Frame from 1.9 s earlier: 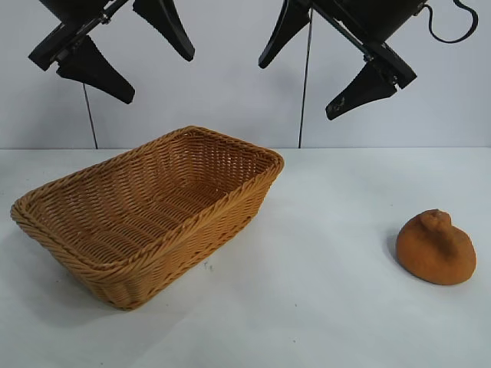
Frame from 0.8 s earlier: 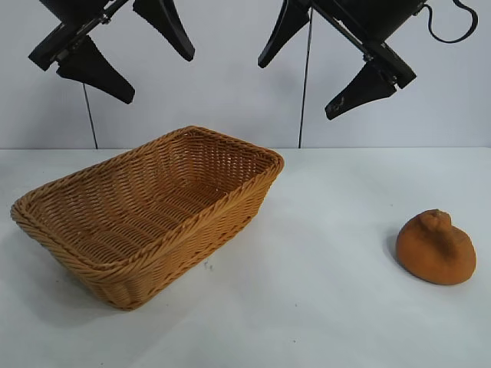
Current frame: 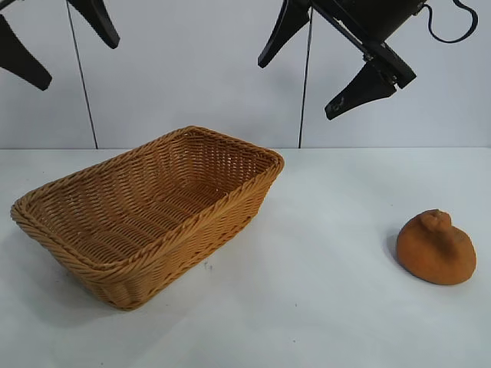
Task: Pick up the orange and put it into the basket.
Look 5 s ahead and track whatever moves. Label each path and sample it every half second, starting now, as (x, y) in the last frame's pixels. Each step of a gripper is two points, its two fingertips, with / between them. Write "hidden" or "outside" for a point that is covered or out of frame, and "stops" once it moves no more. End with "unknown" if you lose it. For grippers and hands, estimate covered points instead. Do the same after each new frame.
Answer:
brown wicker basket: (146, 214) (146, 214) (146, 214) (146, 214) (152, 215) (171, 185) (203, 190) (218, 214) (217, 228) stops
left gripper: (46, 87)/(116, 46) (8, 152)/(79, 116) (0, 236)/(61, 193) (23, 279)/(90, 223) (68, 283)/(89, 261) (72, 228)/(86, 219) (92, 203)/(105, 199) (107, 222)/(120, 221) (65, 205)/(125, 200) (14, 149)/(56, 147) outside

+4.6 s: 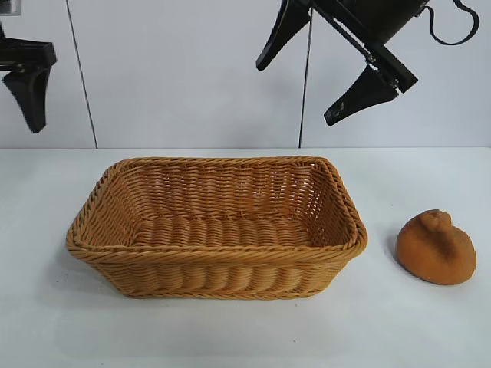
orange with knobby top: (435, 248) (435, 248) (435, 248) (435, 248) (435, 248) (435, 248) (435, 248) (439, 248) (447, 236) (416, 104) (289, 87)
right gripper: (259, 69)/(327, 123) (259, 69)/(327, 124) (258, 70)/(327, 125) (258, 70)/(327, 126) (260, 71)/(330, 125) (333, 118)/(401, 151) (427, 178)/(489, 186) (396, 244)/(472, 264) (439, 245)/(466, 237) (403, 112)/(434, 107) (278, 97)/(305, 89)

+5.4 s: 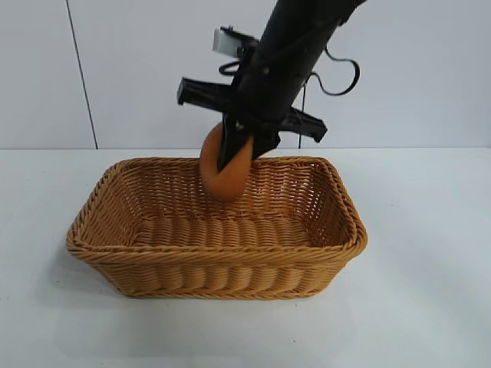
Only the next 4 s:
orange with knobby top: (227, 160) (224, 204) (219, 215) (214, 226) stops
right gripper: (219, 170)/(242, 164) (252, 185)/(287, 180) (316, 143)/(371, 144) (380, 101)/(455, 107) (436, 128)/(489, 136) outside outside outside outside

